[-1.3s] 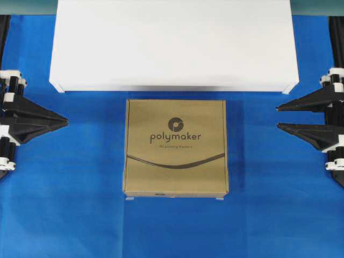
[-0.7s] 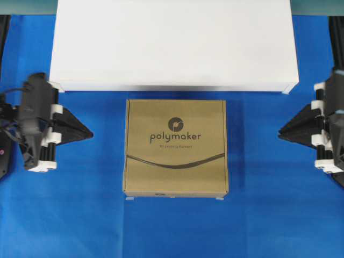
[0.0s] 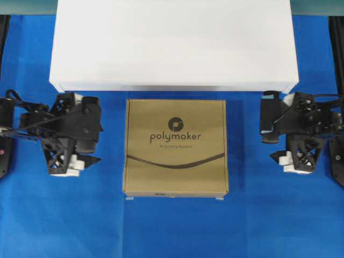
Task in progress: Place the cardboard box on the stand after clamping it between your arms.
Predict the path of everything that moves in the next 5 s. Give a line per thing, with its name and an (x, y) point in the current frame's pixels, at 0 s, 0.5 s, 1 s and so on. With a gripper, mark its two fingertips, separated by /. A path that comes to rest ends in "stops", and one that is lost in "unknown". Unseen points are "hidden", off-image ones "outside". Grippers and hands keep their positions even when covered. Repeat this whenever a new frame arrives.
brown cardboard box: (176, 149) (176, 149) (175, 149) (176, 145) (178, 140) (181, 134) (181, 131) (181, 126) (182, 107) (182, 78) (185, 48)
left gripper: (101, 159)/(101, 160) (113, 160)/(113, 162) (123, 158)/(123, 160) (125, 153)/(125, 155) (125, 147)/(125, 149) (125, 141)/(125, 143) (125, 137)/(125, 139) (125, 132)/(125, 134) (126, 110)/(126, 112) (128, 75)/(128, 77) (133, 38)/(133, 41)
right gripper: (270, 155)/(270, 156) (243, 155)/(243, 156) (227, 155)/(227, 157) (227, 151)/(227, 153) (232, 145)/(232, 147) (237, 139)/(237, 141) (239, 135)/(239, 137) (239, 130)/(239, 133) (238, 112)/(238, 115) (237, 81)/(237, 83) (238, 50)/(238, 52)

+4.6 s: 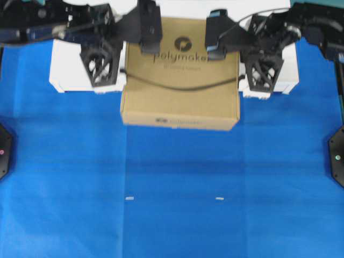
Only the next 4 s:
brown cardboard box: (182, 75) (184, 46) (178, 30) (181, 25) (181, 26) (180, 28) (181, 32) stops
left gripper: (128, 70)/(128, 73) (132, 37)/(132, 39) (131, 26)/(131, 29) (135, 19)/(135, 21) (135, 18)/(135, 20) (135, 17)/(135, 20) (134, 23)/(134, 26) (126, 25)/(126, 28) (101, 26)/(101, 28)
right gripper: (236, 77)/(236, 80) (237, 47)/(237, 49) (230, 31)/(230, 33) (232, 28)/(232, 30) (230, 31)/(230, 33) (229, 34)/(229, 36) (231, 37)/(231, 39) (235, 41)/(235, 43) (255, 39)/(255, 41)

